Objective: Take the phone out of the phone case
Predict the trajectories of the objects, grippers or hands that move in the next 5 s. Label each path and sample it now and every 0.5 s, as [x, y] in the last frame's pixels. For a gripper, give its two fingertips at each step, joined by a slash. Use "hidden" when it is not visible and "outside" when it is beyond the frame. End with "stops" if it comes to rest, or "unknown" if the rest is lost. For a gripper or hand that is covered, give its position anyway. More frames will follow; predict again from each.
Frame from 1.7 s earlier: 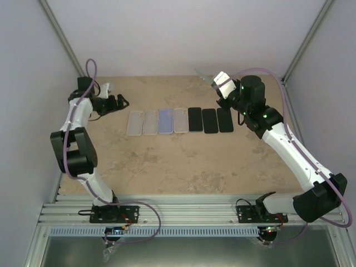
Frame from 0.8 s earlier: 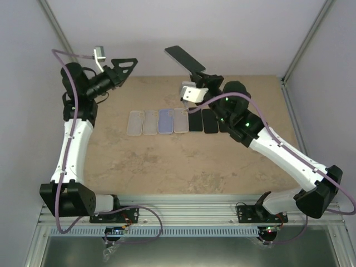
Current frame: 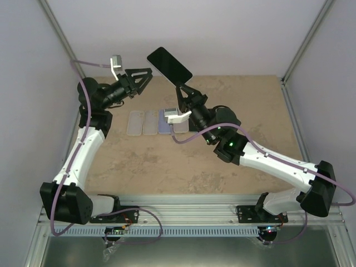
black smartphone: [170, 67] [167, 73] [165, 77] [165, 79] [165, 80] [166, 88] [170, 102] [174, 114] [177, 114] [178, 115] [180, 113]
robot's left gripper: [152, 75]/[151, 70] [153, 75]/[151, 71] [152, 74]/[152, 73] [153, 76]/[152, 76] [152, 76]/[152, 76] [154, 82]/[154, 81] [159, 98]/[160, 98] [166, 106]/[166, 106] [169, 107]/[169, 107] stops
robot's right gripper: [177, 84]/[177, 83] [173, 90]/[173, 89] [173, 95]/[173, 94] [173, 98]/[172, 96] [175, 108]/[175, 94] [176, 127]/[177, 100] [191, 116]/[197, 91] [193, 121]/[195, 114] [187, 116]/[188, 113] [185, 112]/[185, 111] [183, 113]/[183, 112]

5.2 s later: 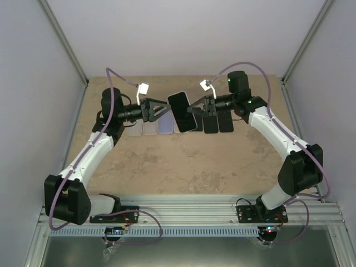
black smartphone: [182, 112] [212, 106] [236, 110] [243, 113] [243, 115] [242, 118] [242, 119] stops
robot's right gripper: [188, 109]/[188, 109] [216, 102]/[217, 102] [243, 107]/[244, 107] [248, 111]/[248, 111] [247, 113]/[248, 114] [246, 114]/[247, 115] [246, 115]/[247, 116] [245, 117]/[246, 118] [246, 115]/[247, 115] [245, 116]/[247, 117] [244, 114]/[249, 118]

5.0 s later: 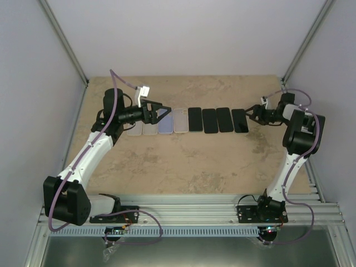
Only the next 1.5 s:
robot's left gripper: [162, 105]/[171, 110] [156, 93]/[168, 96] [110, 88]/[127, 84] [109, 119]/[128, 117]
robot's right gripper: [244, 113]/[250, 118] [249, 97]/[259, 101] [253, 91]/[264, 89] [247, 114]/[260, 109]

